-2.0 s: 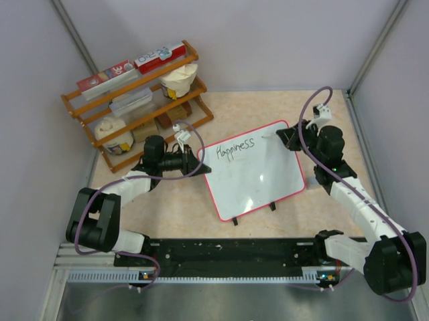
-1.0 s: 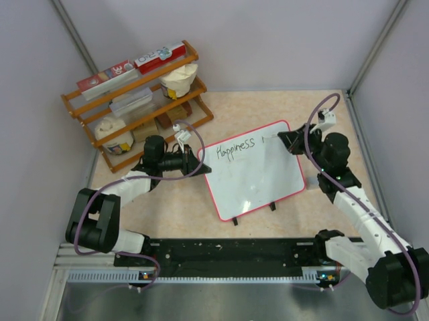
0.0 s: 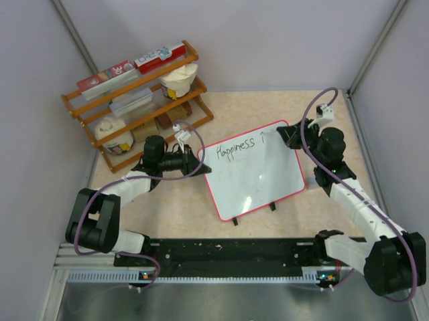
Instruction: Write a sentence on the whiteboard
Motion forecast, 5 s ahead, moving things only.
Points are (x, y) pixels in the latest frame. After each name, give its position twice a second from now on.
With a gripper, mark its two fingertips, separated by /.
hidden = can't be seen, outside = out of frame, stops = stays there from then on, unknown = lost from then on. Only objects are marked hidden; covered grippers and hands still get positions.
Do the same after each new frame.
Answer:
white marker pen: (273, 130) (274, 132) (275, 135) (275, 138) (275, 139) (275, 137) (276, 135) (276, 134) (277, 136) (279, 139) (282, 140)
robot's right gripper: (279, 127)/(280, 127) (282, 128)/(284, 128) (281, 132)/(282, 132) (282, 136)/(283, 136) (282, 137)/(283, 137) (281, 134)/(282, 134) (283, 131)/(284, 132) (283, 131)/(284, 132) (284, 133)/(285, 133) (285, 138)/(286, 138) (291, 135)/(292, 135)

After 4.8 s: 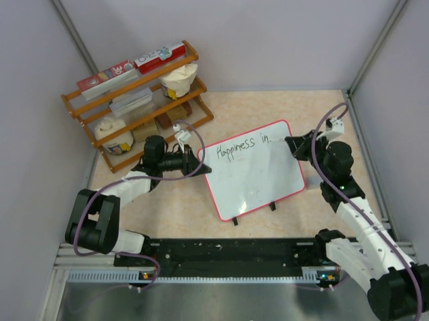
white marker pen: (282, 140) (284, 141) (283, 147) (266, 157) (248, 164) (242, 167) (241, 167) (239, 168) (240, 170) (242, 169) (242, 167)
robot's right gripper: (288, 137)/(289, 137) (292, 137)/(293, 137) (290, 144)/(291, 144) (270, 154)/(272, 154) (252, 161)/(253, 160) (245, 165)/(246, 164) (246, 163)/(247, 162) (243, 164)/(244, 164) (244, 167)/(245, 166) (246, 166)/(247, 165) (247, 164)/(248, 163)

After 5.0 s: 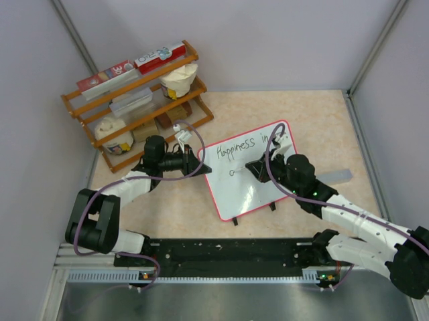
white marker pen: (242, 167) (243, 169) (244, 174) (242, 177) (242, 172) (243, 166) (245, 163) (246, 166) (247, 167) (246, 166) (244, 164)
robot's right gripper: (247, 164)/(248, 163) (248, 165)/(249, 165) (249, 170)/(250, 169) (247, 173)/(248, 173) (245, 172)/(246, 171) (249, 159)/(250, 159) (250, 160)/(251, 159) (251, 162)/(252, 162) (252, 163)/(253, 163) (251, 163)/(252, 162) (249, 160)/(250, 159)

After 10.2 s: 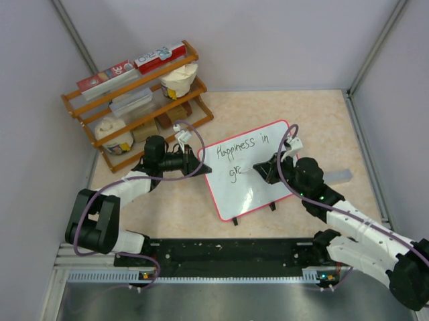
white marker pen: (250, 169) (250, 167) (250, 165) (251, 164) (252, 166) (254, 166) (255, 163) stops
robot's right gripper: (256, 164)/(257, 164) (256, 162)/(257, 161) (257, 160)/(258, 160) (257, 160)/(258, 160) (258, 162)/(259, 162) (259, 164)/(260, 164) (261, 156)/(262, 156) (260, 156)/(262, 156) (258, 158)/(260, 158) (258, 158)/(259, 158) (261, 157)/(262, 157)

